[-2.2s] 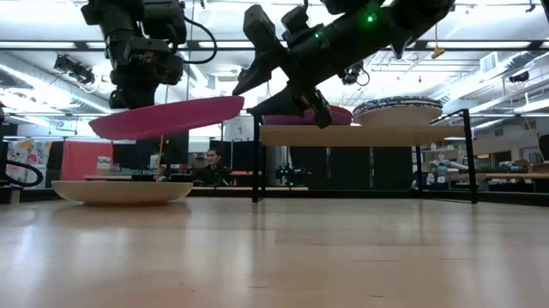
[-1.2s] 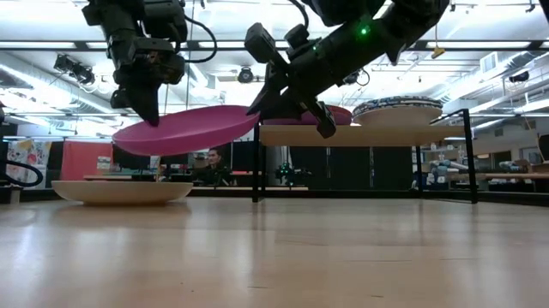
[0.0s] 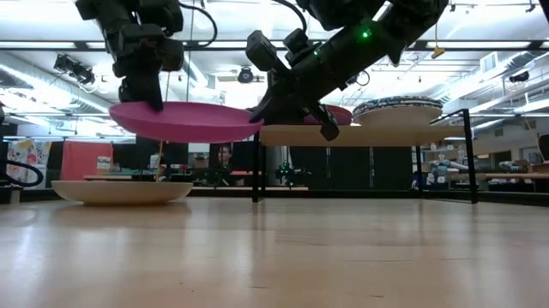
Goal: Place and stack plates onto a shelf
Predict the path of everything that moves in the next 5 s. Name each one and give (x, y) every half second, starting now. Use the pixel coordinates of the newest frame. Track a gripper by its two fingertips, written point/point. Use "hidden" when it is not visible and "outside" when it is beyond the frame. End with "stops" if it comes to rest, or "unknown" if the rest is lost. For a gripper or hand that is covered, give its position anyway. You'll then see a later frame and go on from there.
pink plate: (186, 122) (185, 105) (185, 70) (217, 27) (280, 57) (299, 89) (304, 103) (306, 107) stops
robot's left gripper: (156, 120)/(158, 113) (148, 100)/(149, 91) (111, 103)/(112, 97) (116, 102)/(117, 95) stops
robot's right gripper: (251, 121)/(253, 122) (252, 123)/(253, 125) (244, 103)/(245, 104) (265, 48)/(266, 50) (318, 64)/(319, 65) (333, 94)/(334, 95) (336, 99)/(338, 100) (335, 98)/(338, 100) (332, 97)/(341, 102) (331, 96)/(345, 104) (326, 94)/(339, 103)

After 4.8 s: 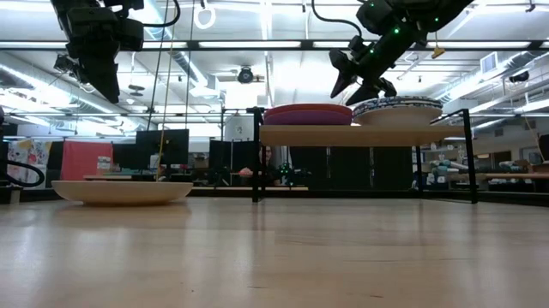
beige plate: (122, 192) (122, 192) (122, 192) (122, 192) (122, 192) (126, 192) (130, 192) (134, 191) (128, 159) (130, 125) (155, 102)
robot's left gripper: (116, 102)/(117, 95) (116, 103)/(117, 97) (125, 109)/(126, 105) (140, 144)/(143, 143) (141, 176)/(144, 176) (132, 192)/(135, 192) (132, 192)/(133, 192) (130, 186)/(130, 186) (119, 151)/(119, 151) (114, 118)/(114, 118) (134, 104)/(134, 104)
robot's right gripper: (331, 96)/(345, 104) (309, 78)/(320, 91) (291, 30)/(300, 52) (299, 6)/(304, 35) (304, 20)/(308, 48) (305, 22)/(309, 50) (305, 22)/(309, 50) (304, 22)/(309, 50) (302, 33)/(310, 56) (291, 20)/(302, 43) (273, 28)/(285, 50)

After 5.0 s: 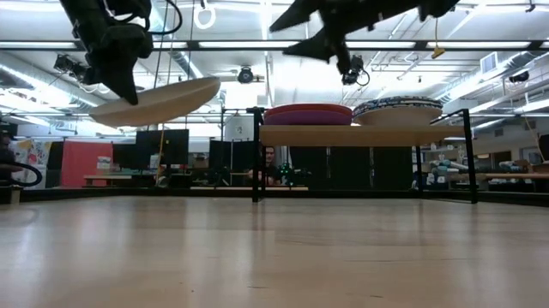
beige plate: (155, 102) (156, 100) (163, 98) (168, 97) (171, 98) (174, 99) (178, 99) (176, 91) (176, 92) (204, 60) (250, 52)
robot's left gripper: (134, 104)/(134, 104) (135, 103)/(135, 103) (135, 103)/(136, 103) (145, 99)/(145, 99) (144, 99)/(145, 99) (145, 99)/(147, 97) (143, 102)/(148, 95) (152, 93)/(157, 83) (147, 67)/(149, 54) (111, 53)/(111, 38) (124, 31)/(123, 15)
robot's right gripper: (273, 28)/(285, 50) (216, 61)/(234, 79) (216, 70)/(232, 82) (218, 73)/(231, 83) (225, 78)/(229, 81) (225, 79)/(229, 82) (230, 83)/(232, 85) (233, 87)/(234, 88) (234, 92)/(235, 92) (251, 64)/(252, 65) (293, 35)/(294, 35)

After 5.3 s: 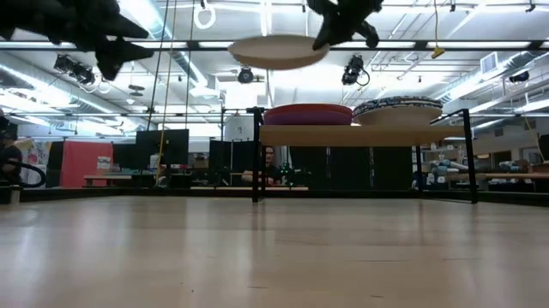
beige plate: (279, 52) (294, 77) (306, 93) (308, 98) (309, 102) stops
robot's left gripper: (152, 54)/(147, 37) (161, 65)/(153, 49) (160, 64)/(152, 49) (160, 64)/(153, 49) (160, 64)/(153, 50) (160, 64)/(152, 50) (161, 63)/(153, 50) (145, 61)/(137, 49) (150, 73)/(143, 62) (151, 79)/(144, 68) (151, 79)/(144, 68)
robot's right gripper: (314, 47)/(315, 48) (328, 75)/(328, 76) (338, 89)/(338, 89) (336, 89)/(339, 90) (337, 89)/(342, 92) (333, 87)/(346, 94) (311, 68)/(323, 80) (311, 47)/(314, 51) (345, 4)/(346, 5) (378, 7)/(378, 8) (411, 38)/(411, 39)

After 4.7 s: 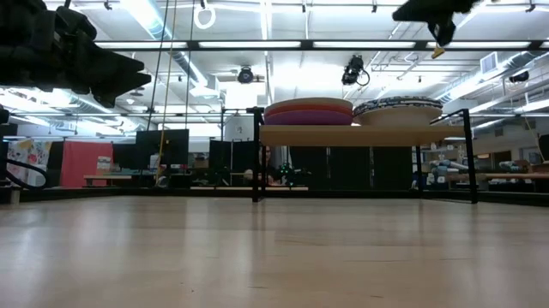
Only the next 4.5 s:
robot's left gripper: (151, 79)/(144, 68) (151, 80)/(144, 68) (151, 80)/(144, 69) (151, 81)/(144, 70) (150, 89)/(143, 79) (149, 93)/(142, 83) (150, 87)/(143, 75) (149, 81)/(141, 69) (148, 70)/(140, 56) (148, 69)/(140, 56)
robot's right gripper: (391, 16)/(391, 17) (423, 46)/(422, 46) (430, 51)/(430, 52) (428, 57)/(427, 57) (427, 79)/(427, 80) stops

